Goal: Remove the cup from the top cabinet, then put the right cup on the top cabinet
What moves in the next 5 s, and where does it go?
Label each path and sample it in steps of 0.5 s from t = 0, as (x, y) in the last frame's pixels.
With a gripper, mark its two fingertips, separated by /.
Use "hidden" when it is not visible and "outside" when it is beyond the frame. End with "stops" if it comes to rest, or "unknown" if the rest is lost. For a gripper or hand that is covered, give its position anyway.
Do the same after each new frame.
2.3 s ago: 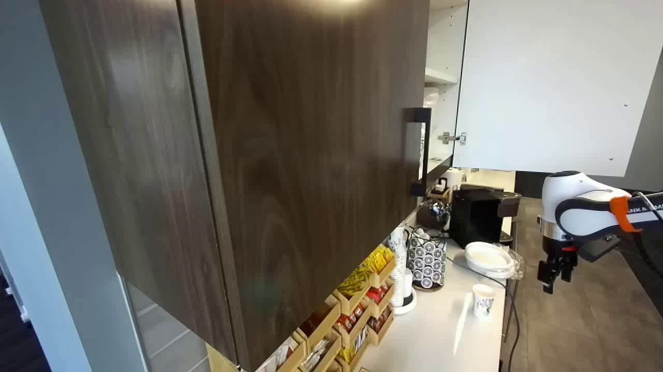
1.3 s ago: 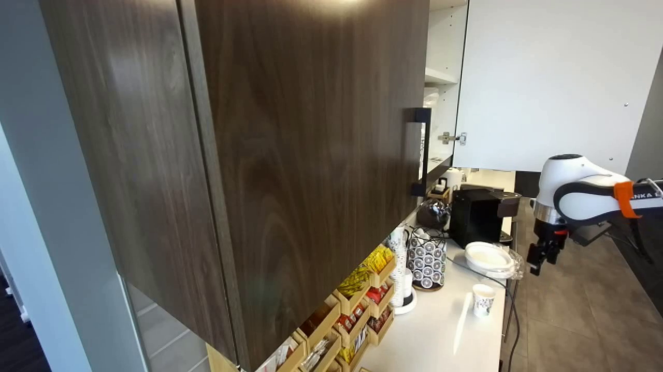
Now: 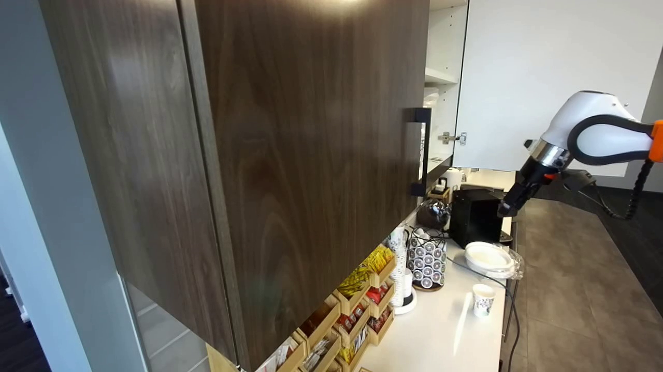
patterned white paper cup: (416, 148) (416, 148) (416, 148) (416, 148) (416, 148) (416, 148) (416, 148) (416, 148) (417, 148) (425, 147) (432, 147)
gripper: (516, 208)/(503, 214) (500, 180)/(485, 183) (490, 174)/(475, 177) (480, 157)/(464, 158) (465, 148)/(446, 144) (457, 140)/(435, 134) (446, 138)/(425, 131) (441, 141)/(420, 134) (442, 144)/(420, 137) (439, 147)/(426, 143) (441, 142)/(439, 141)

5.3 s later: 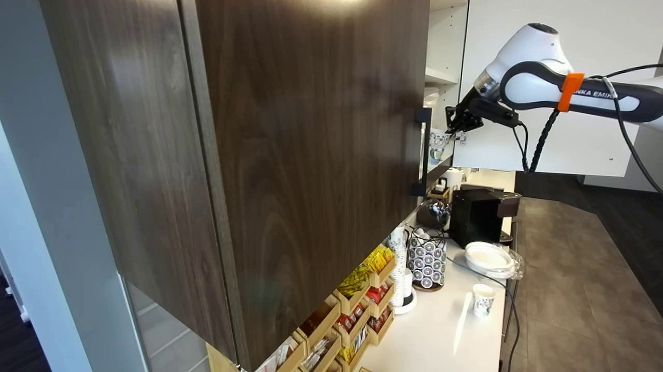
patterned white paper cup: (436, 147) (447, 151) (458, 156) (467, 165) (468, 195) (470, 226) (470, 253) (469, 277) (473, 291) (466, 318) (455, 331)
gripper: (448, 136)/(447, 136) (461, 129)/(460, 129) (476, 142)/(475, 142) (477, 145)/(476, 145) (477, 167)/(476, 167) (479, 208)/(479, 207) (475, 243)/(474, 243) (474, 256)/(473, 256) (477, 268)/(476, 268) (471, 300)/(470, 301) (458, 314)/(457, 314)

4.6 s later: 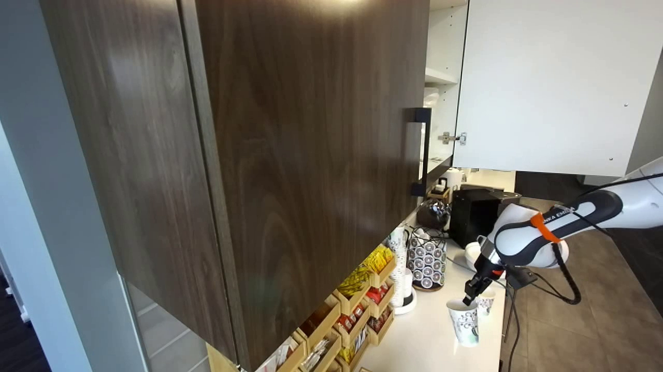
patterned white paper cup: (464, 323) (454, 332) (449, 341) (445, 347) stops
gripper: (467, 304)/(466, 304) (457, 316)/(456, 316) (452, 324)/(452, 324) (449, 331)/(449, 331) (446, 327)/(446, 327) (450, 322)/(443, 327) (459, 296)/(445, 302) (476, 281)/(460, 283) (486, 287)/(468, 285) (506, 295)/(484, 290) (504, 294)/(482, 287)

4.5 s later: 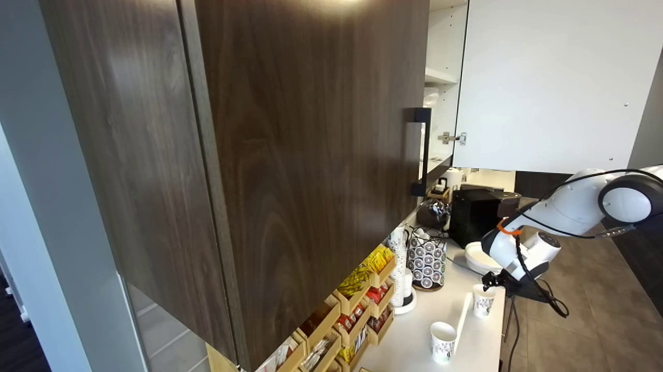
patterned white paper cup: (483, 300) (483, 300) (483, 300) (483, 300) (483, 300) (481, 297) (480, 281) (480, 262) (479, 250) (474, 230) (473, 203)
gripper: (506, 296)/(485, 290) (503, 294)/(481, 286) (499, 291)/(477, 284) (504, 294)/(481, 287) (500, 302)/(485, 298) (492, 300)/(490, 300) (489, 281)/(488, 281) (492, 261)/(491, 261) (494, 255)/(493, 255) (484, 229)/(483, 229) (485, 203)/(485, 203)

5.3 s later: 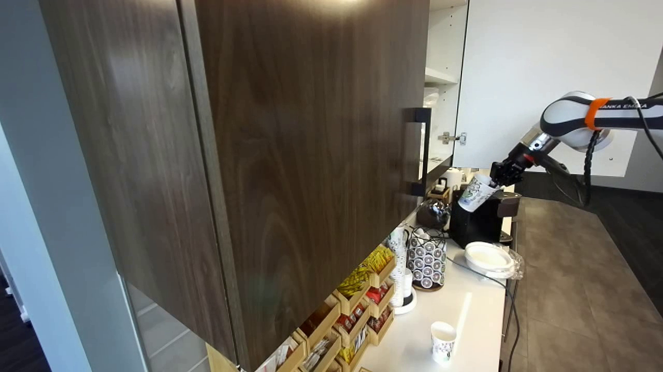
patterned white paper cup: (478, 193) (476, 182) (475, 169) (465, 151) (445, 146) (430, 148) (420, 151) (415, 151) stops
gripper: (489, 192)/(489, 192) (488, 180)/(487, 179) (487, 173)/(486, 173) (476, 148)/(476, 147) (454, 145)/(454, 145) (439, 149)/(439, 148) (433, 151)/(432, 151) (433, 152)/(423, 149) (439, 141)/(423, 135) (448, 120)/(434, 113) (465, 106)/(454, 100)

